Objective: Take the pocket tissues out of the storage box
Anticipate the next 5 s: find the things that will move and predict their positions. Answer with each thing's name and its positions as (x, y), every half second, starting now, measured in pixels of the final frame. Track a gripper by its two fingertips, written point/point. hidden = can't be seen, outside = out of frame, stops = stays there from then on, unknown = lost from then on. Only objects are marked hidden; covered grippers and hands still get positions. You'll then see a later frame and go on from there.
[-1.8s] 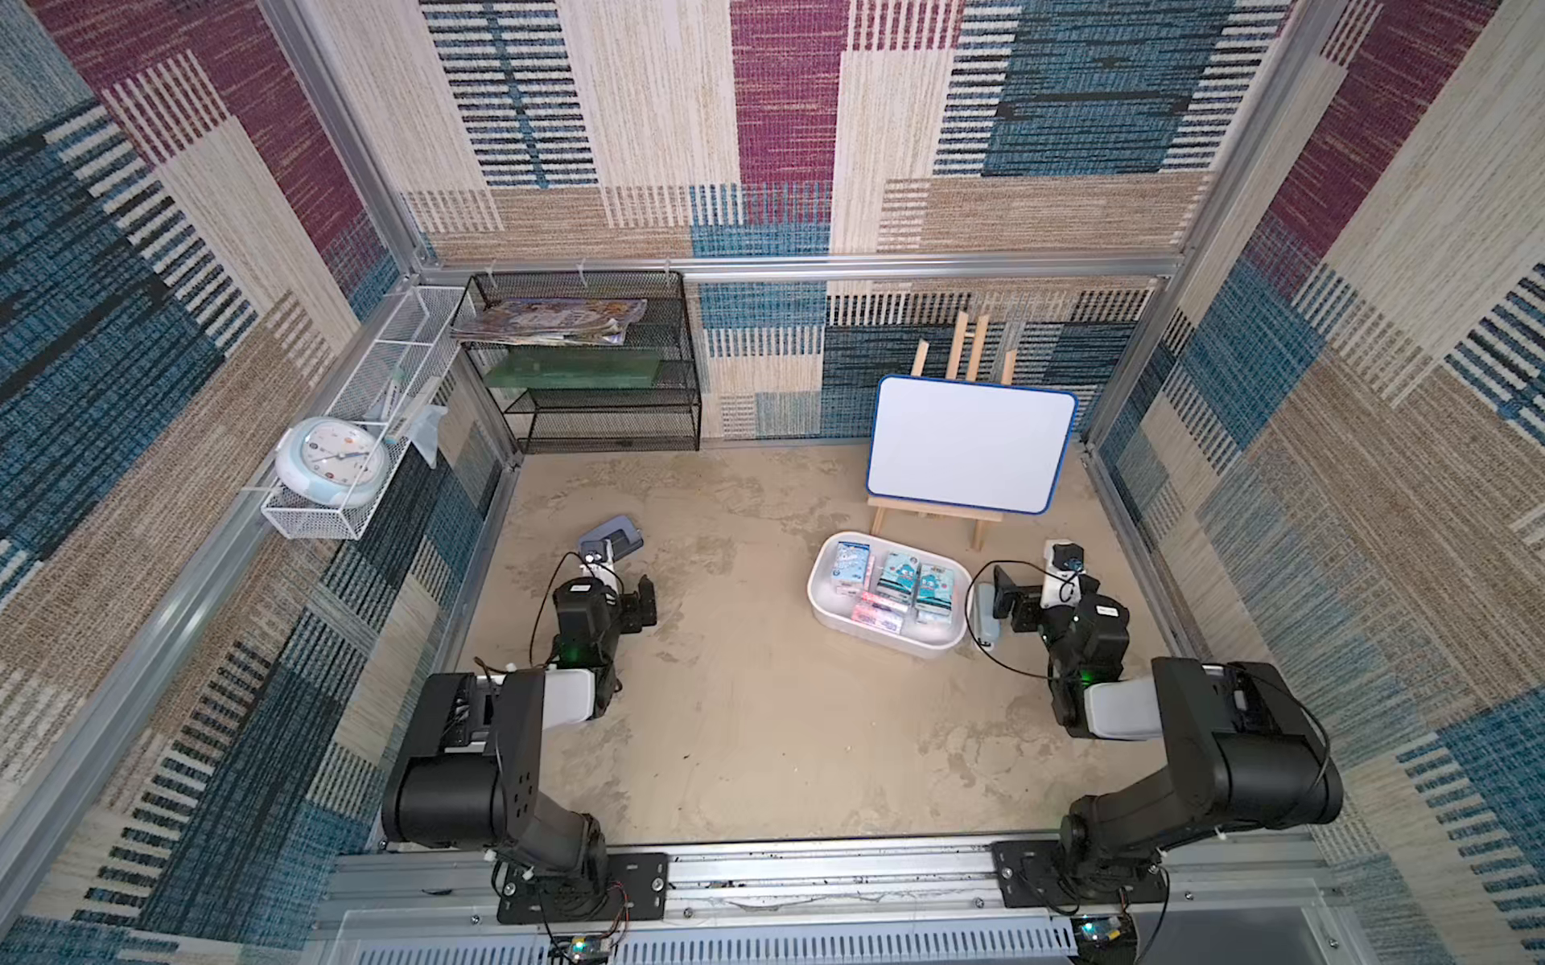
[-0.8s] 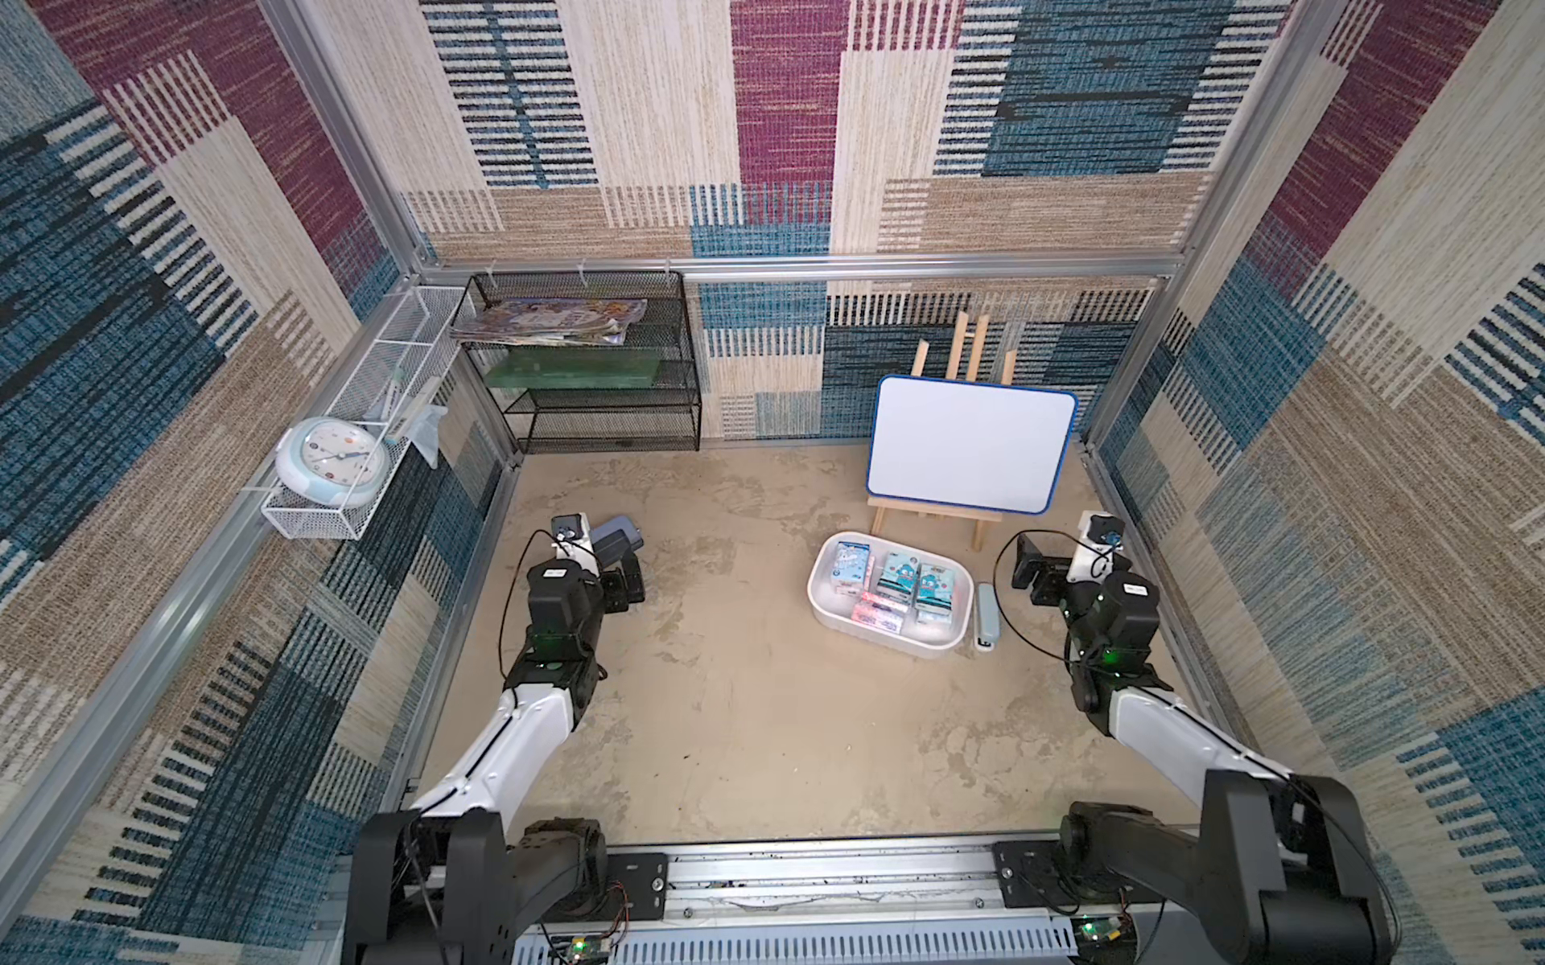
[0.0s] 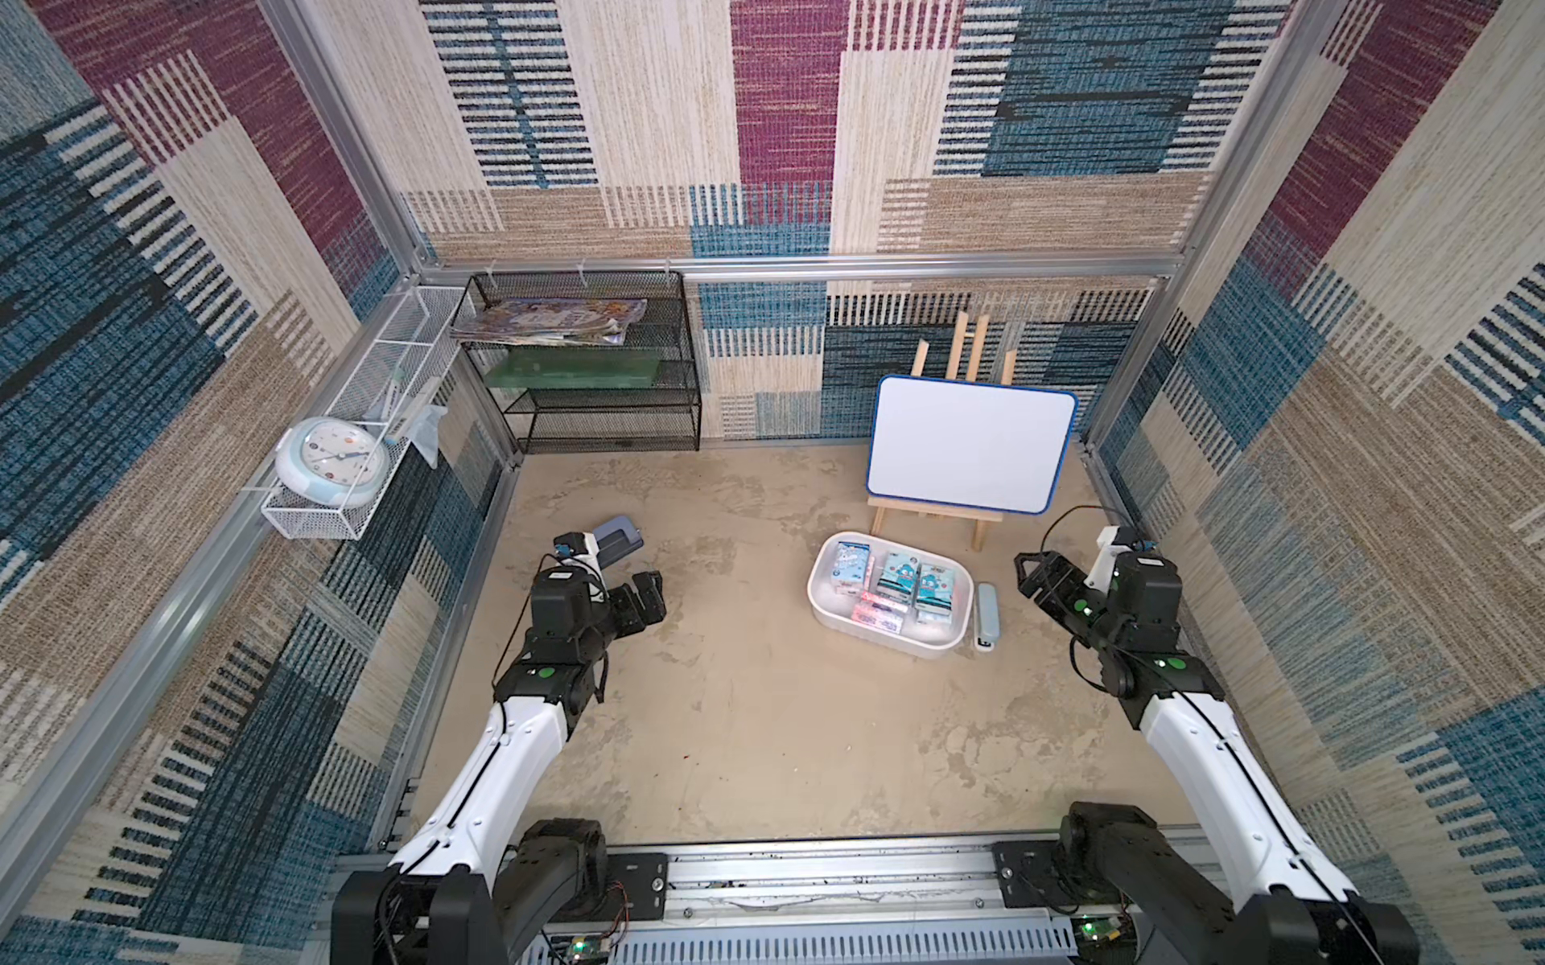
white storage box: (888, 593) (888, 593) (885, 592) (853, 580) (813, 568) (787, 560) stops
light blue tissue pack: (850, 562) (850, 562) (847, 561) (815, 553) (771, 548) (741, 545) (741, 545) (741, 545) hidden hidden hidden
teal tissue pack: (898, 574) (898, 574) (895, 571) (859, 560) (818, 548) (792, 540) stops
teal tissue pack: (934, 586) (934, 586) (929, 585) (895, 570) (853, 553) (826, 543) stops
robot's left gripper: (603, 594)/(659, 577) (615, 599)/(669, 580) (616, 594)/(670, 575) (615, 583)/(670, 565) (625, 575)/(680, 557) (667, 559)/(718, 547) (704, 555)/(750, 548) (718, 551)/(757, 546) (721, 555)/(758, 549) stops
robot's right gripper: (1018, 556)/(1054, 586) (960, 578)/(982, 597) (959, 598)/(967, 604) (931, 583)/(934, 585) (869, 555)/(873, 557) (854, 540)/(867, 543) (878, 547)/(908, 551) (910, 559)/(962, 567) (925, 555)/(981, 567) stops

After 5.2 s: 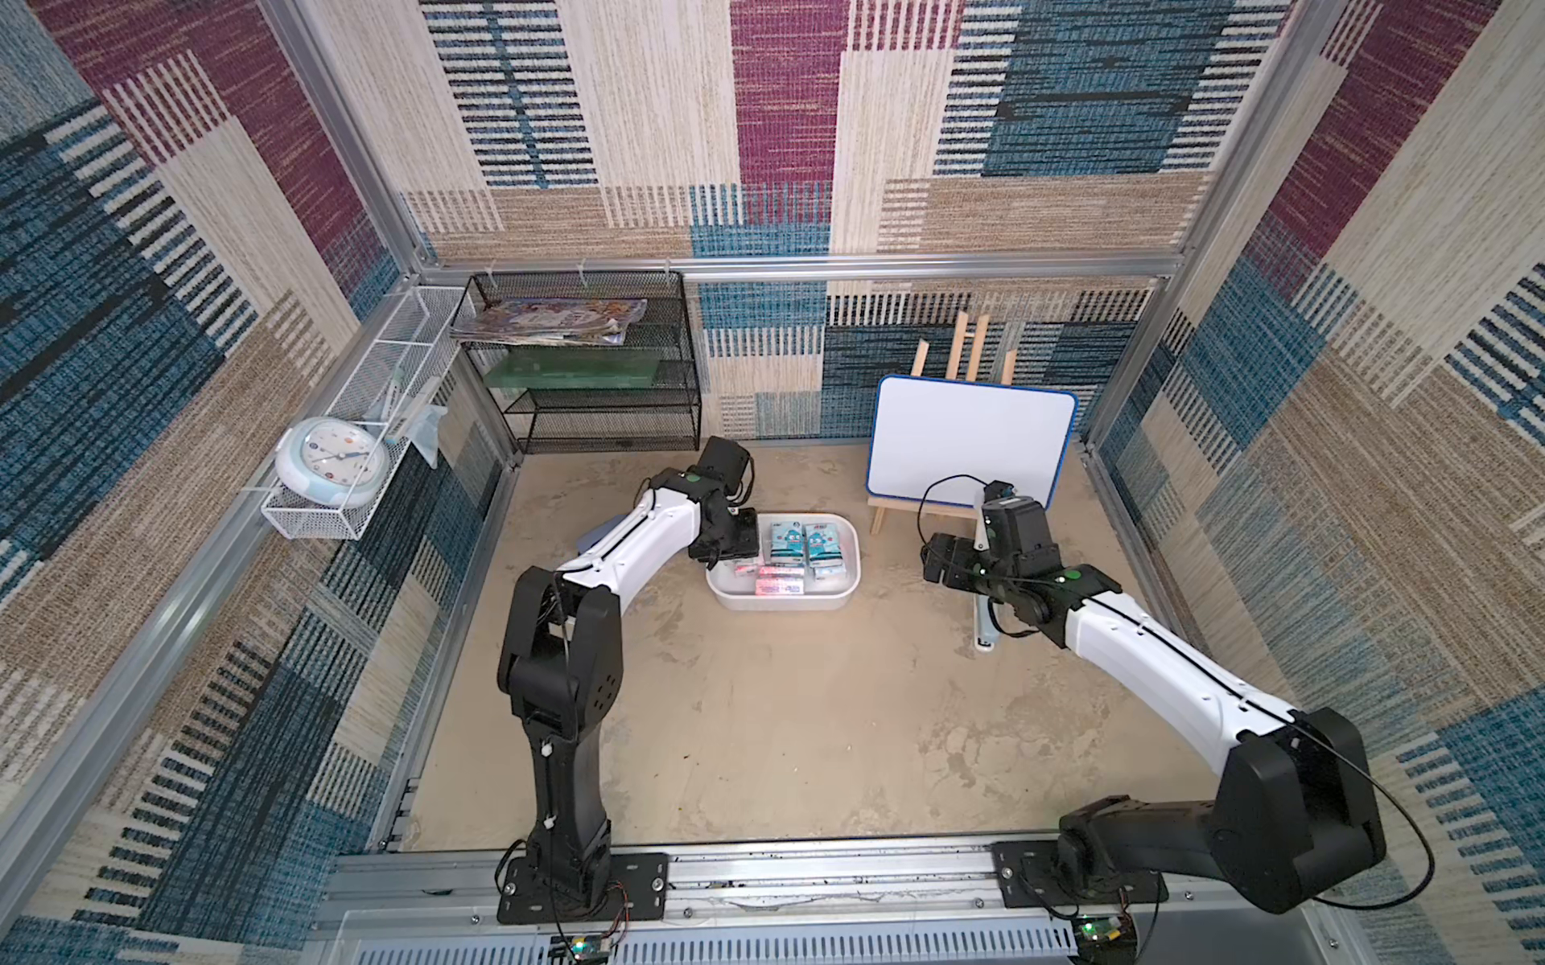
robot's left gripper: (728, 553)/(755, 549) (691, 608)/(720, 605) (677, 660)/(705, 657) (680, 677)/(708, 674) (675, 666)/(715, 663) (671, 604)/(724, 599) (708, 553)/(760, 548) (746, 542)/(796, 541) (765, 542)/(808, 542) (771, 552)/(806, 553) (779, 545)/(805, 545)

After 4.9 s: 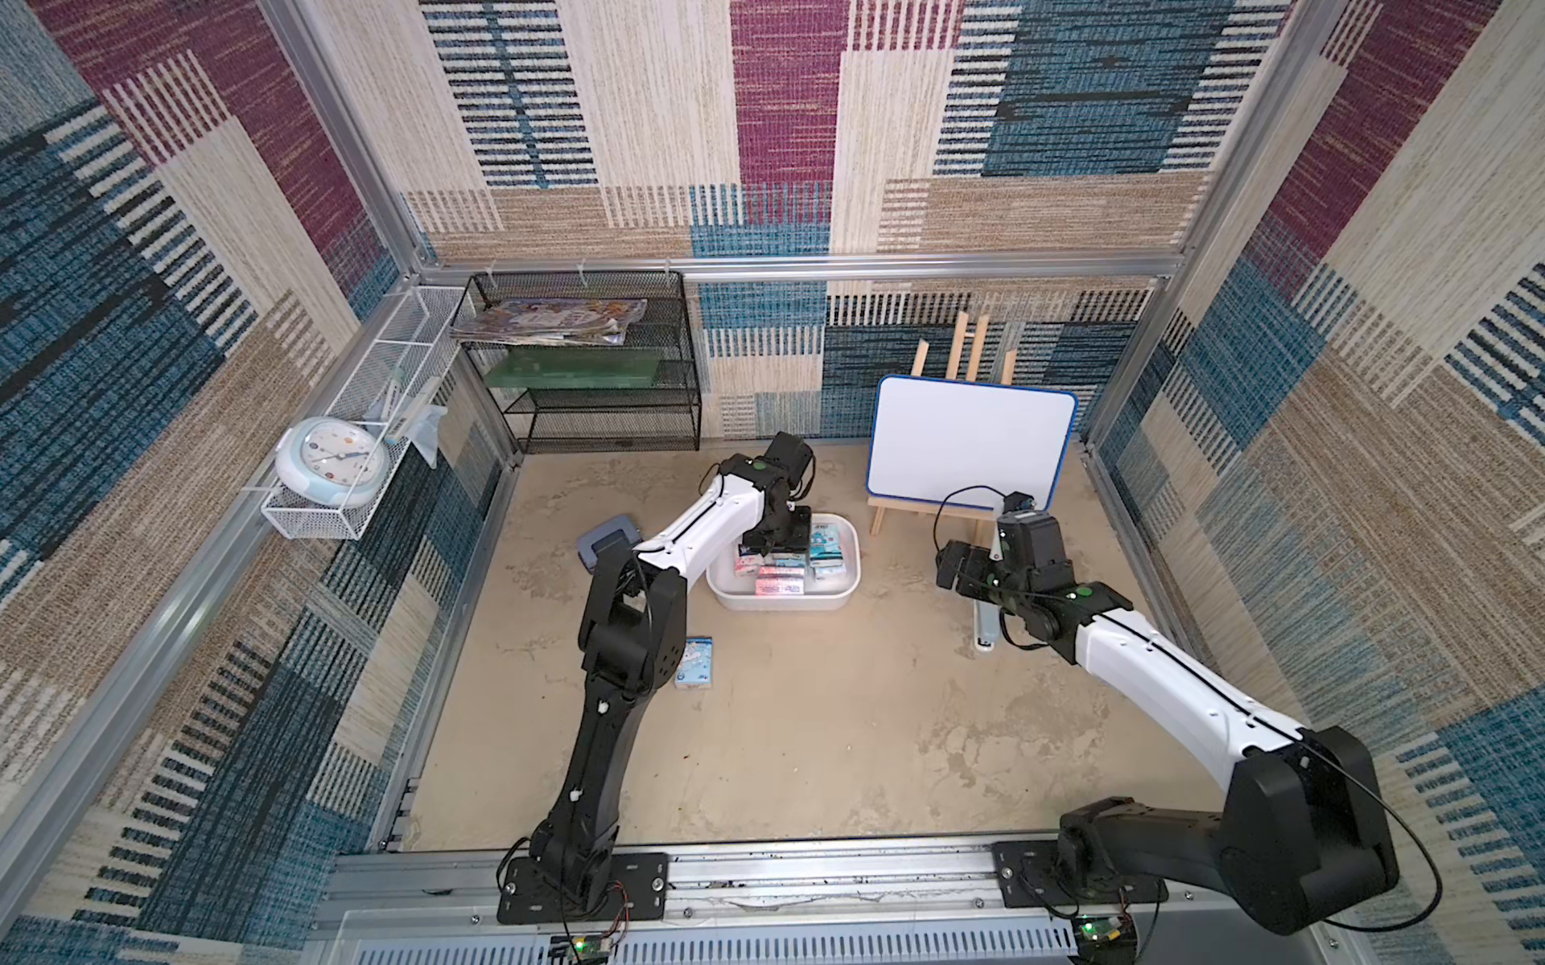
teal tissue pack: (787, 540) (782, 536) hidden hidden hidden hidden hidden (770, 663) stops
robot's left gripper: (778, 548)/(804, 548) (768, 545)/(795, 545) (736, 613)/(763, 613) (728, 681)/(755, 680) (754, 680)/(778, 679) (759, 678)/(783, 678) (758, 677)/(787, 677) (747, 672)/(791, 673) (711, 642)/(768, 644) (670, 613)/(740, 619) (653, 620)/(724, 633)
robot's right gripper: (939, 556)/(997, 571) (935, 555)/(992, 569) (927, 554)/(982, 566) (929, 550)/(983, 564) (936, 556)/(992, 570) (941, 562)/(997, 578) (944, 563)/(1000, 579) (943, 557)/(1000, 571) (926, 547)/(981, 558) (873, 537)/(928, 545) (829, 521)/(878, 524)

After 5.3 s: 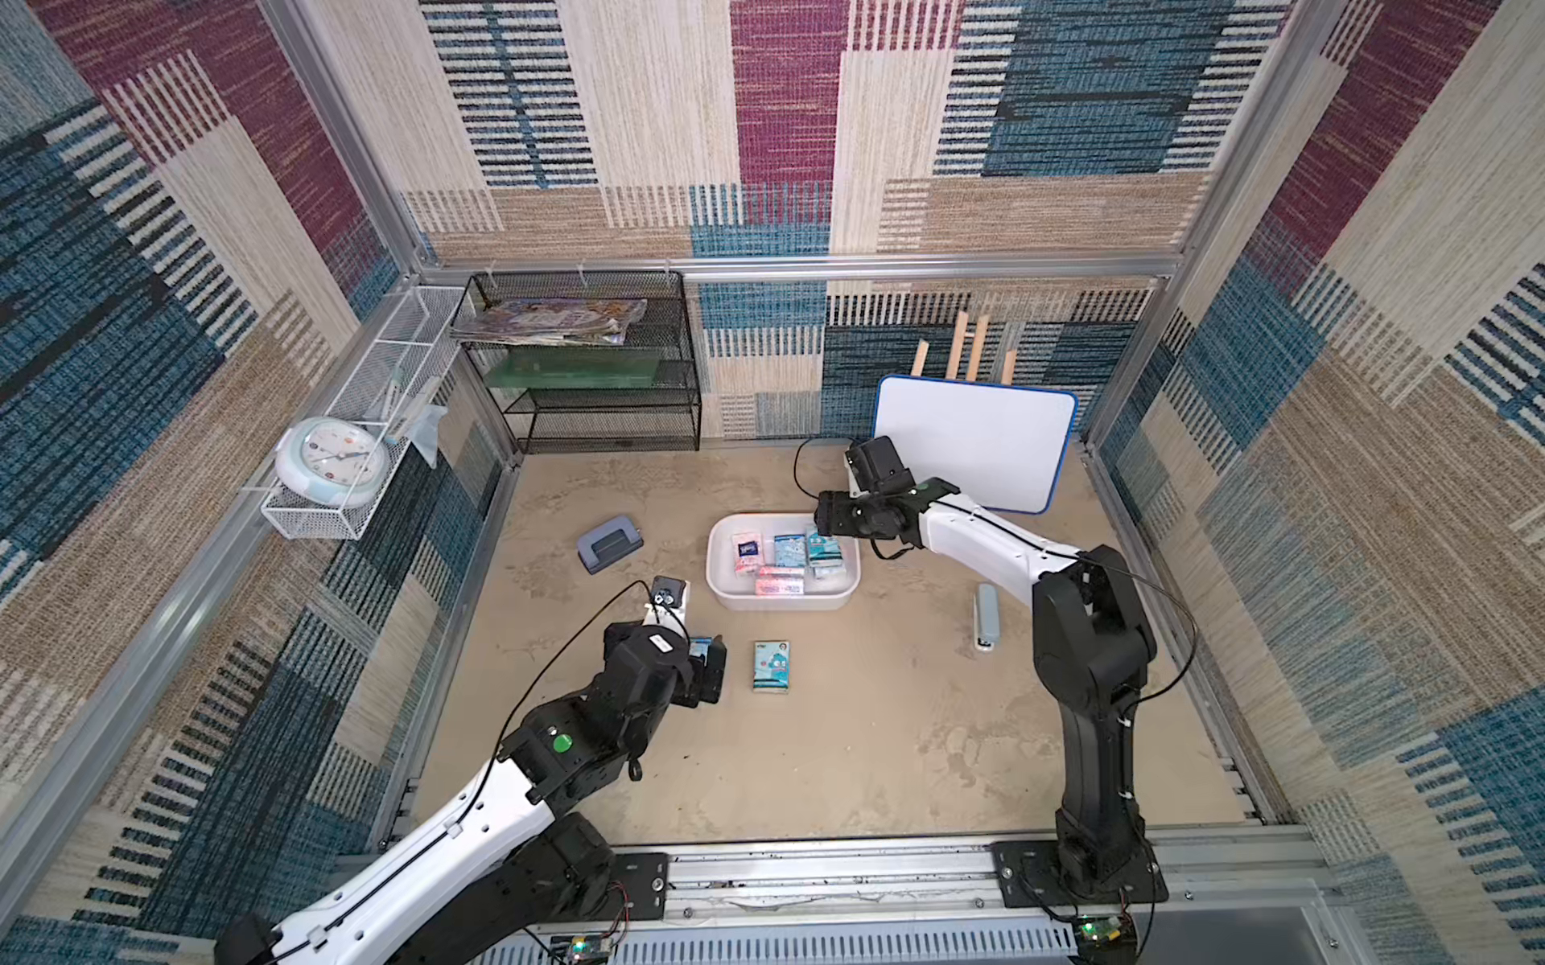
teal tissue pack: (821, 543) (830, 543) (833, 543) (842, 539) (856, 584) (856, 641) (852, 662) stops
robot's right gripper: (815, 517)/(858, 519) (803, 533)/(846, 534) (811, 541)/(842, 541) (818, 526)/(849, 528) (839, 564)/(871, 567) (839, 642)/(872, 647) (836, 655)/(871, 660) (831, 656)/(868, 661) (826, 642)/(880, 648) (830, 611)/(892, 617) (837, 559)/(900, 566)

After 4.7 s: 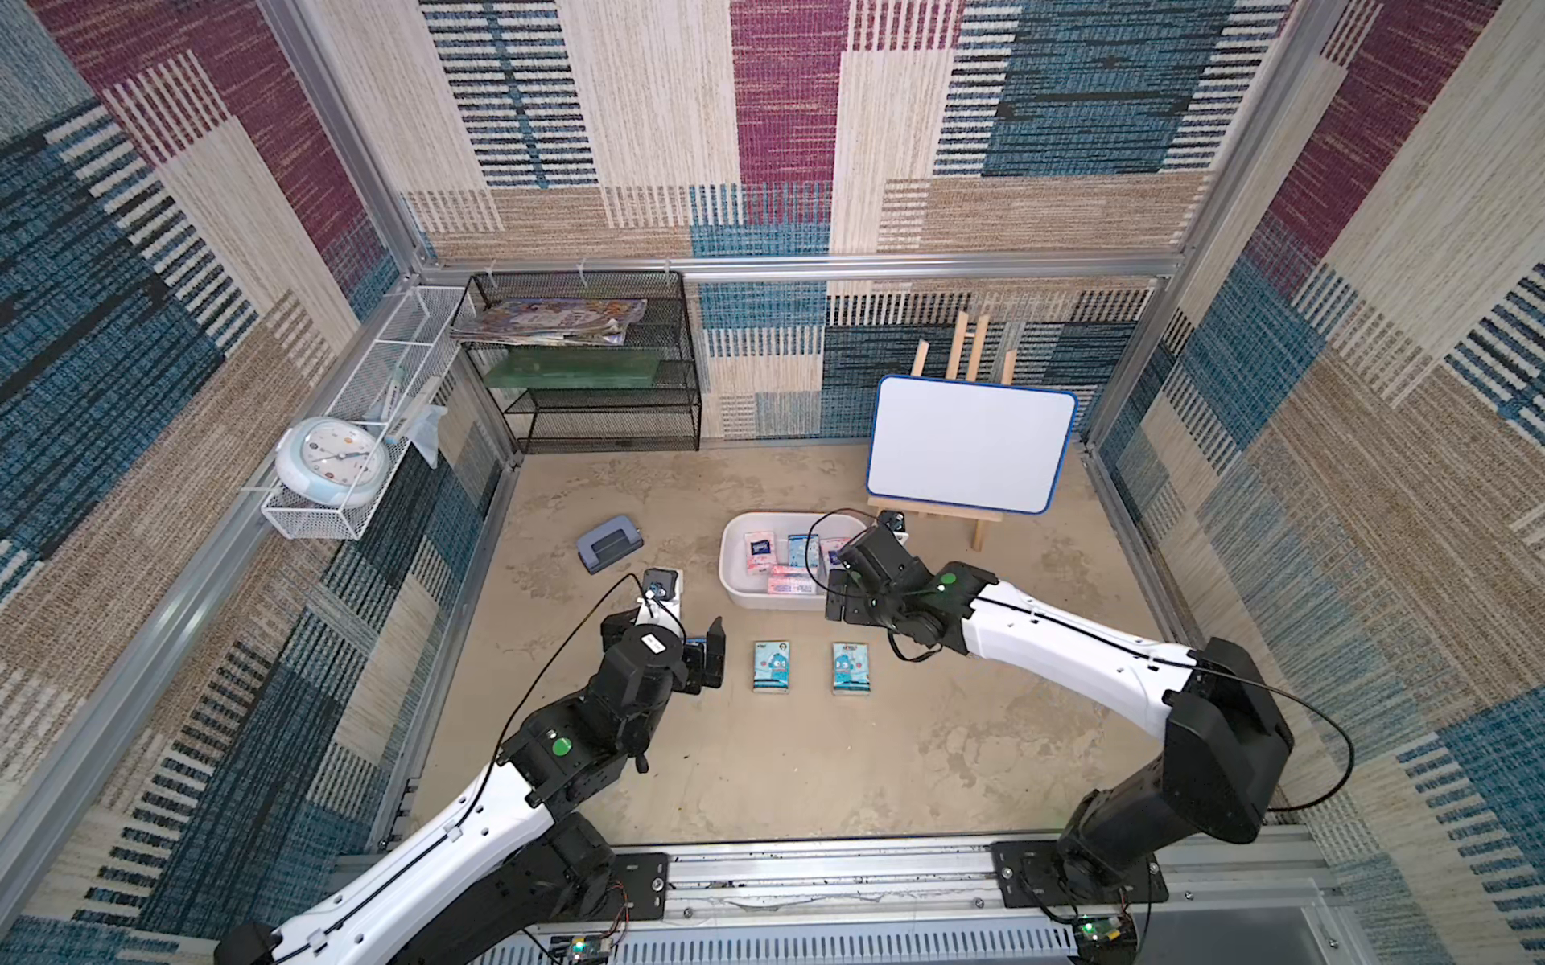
light blue tissue pack: (802, 550) (802, 550) (802, 550) (802, 550) (802, 550) (802, 550) (806, 535) hidden (884, 589) (913, 634) (923, 659)
robot's right gripper: (834, 591)/(897, 597) (832, 538)/(893, 543) (808, 535)/(856, 535) (788, 538)/(829, 538) (781, 551)/(820, 552) (785, 554)/(816, 554) (787, 538)/(817, 538) (806, 530)/(837, 530) (857, 577)/(889, 577) (901, 634)/(934, 634) (908, 660)/(941, 659)

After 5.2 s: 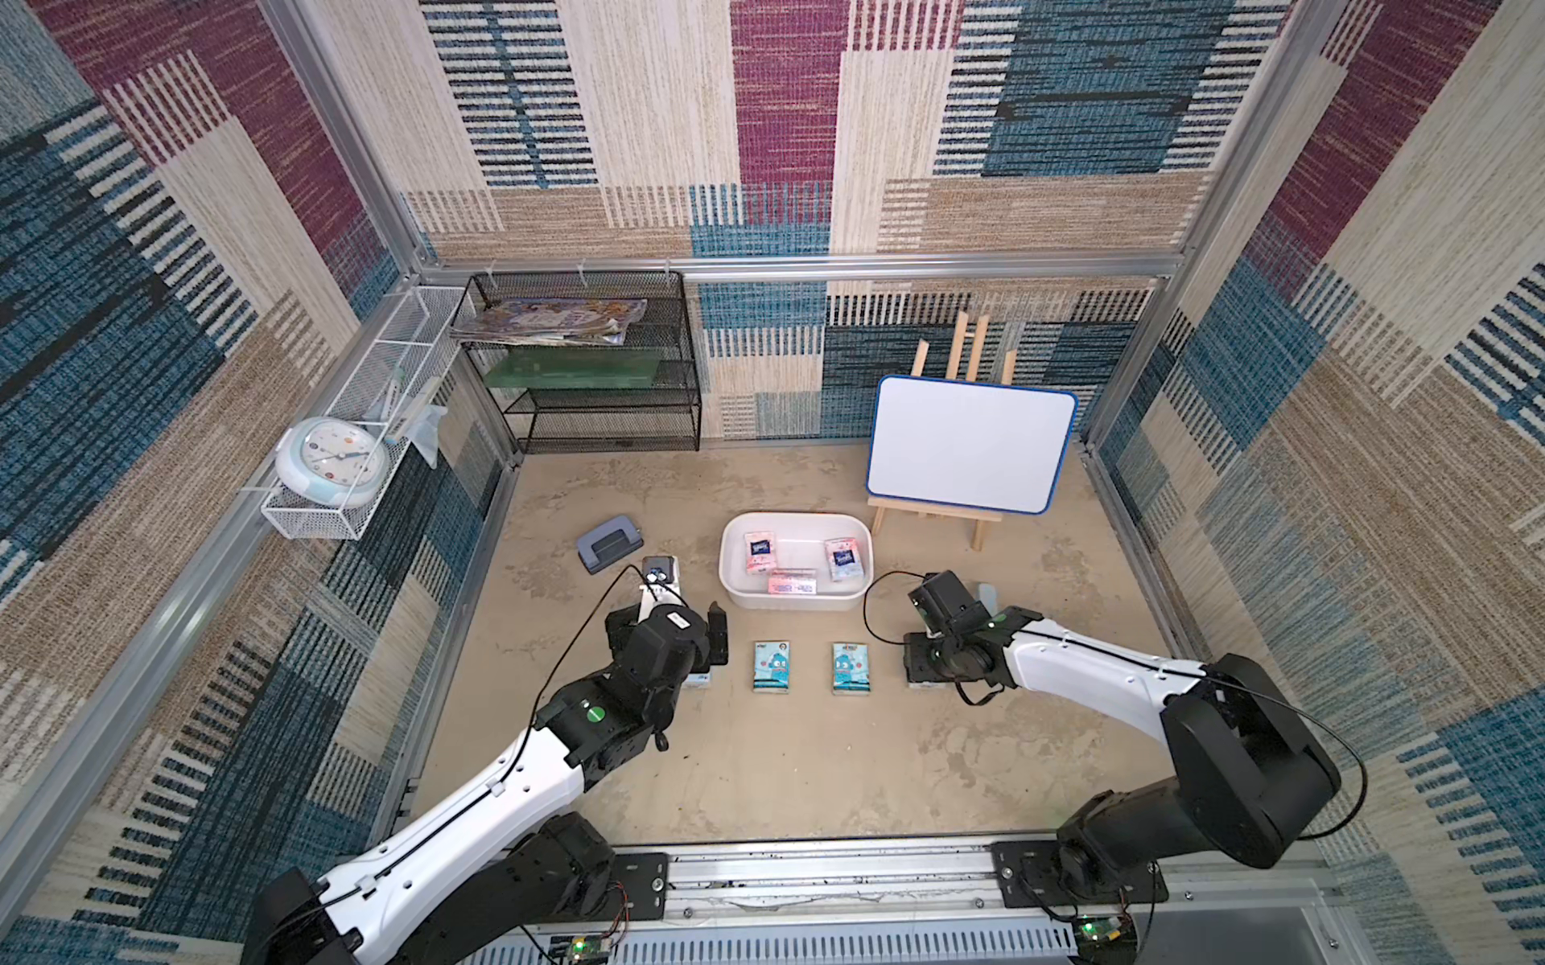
robot's left gripper: (643, 607)/(714, 606) (643, 606)/(713, 605) (650, 586)/(721, 587) (684, 543)/(753, 547) (723, 531)/(785, 534) (733, 540)/(781, 540) (743, 549)/(786, 549) (747, 558)/(781, 558) (754, 552)/(777, 552) (746, 540)/(768, 540) (714, 580)/(737, 579)
robot's right gripper: (907, 662)/(940, 661) (903, 664)/(938, 664) (897, 650)/(940, 650) (898, 596)/(957, 600) (919, 568)/(982, 574) (936, 567)/(999, 561) (933, 566)/(996, 551) (925, 563)/(987, 547) stops

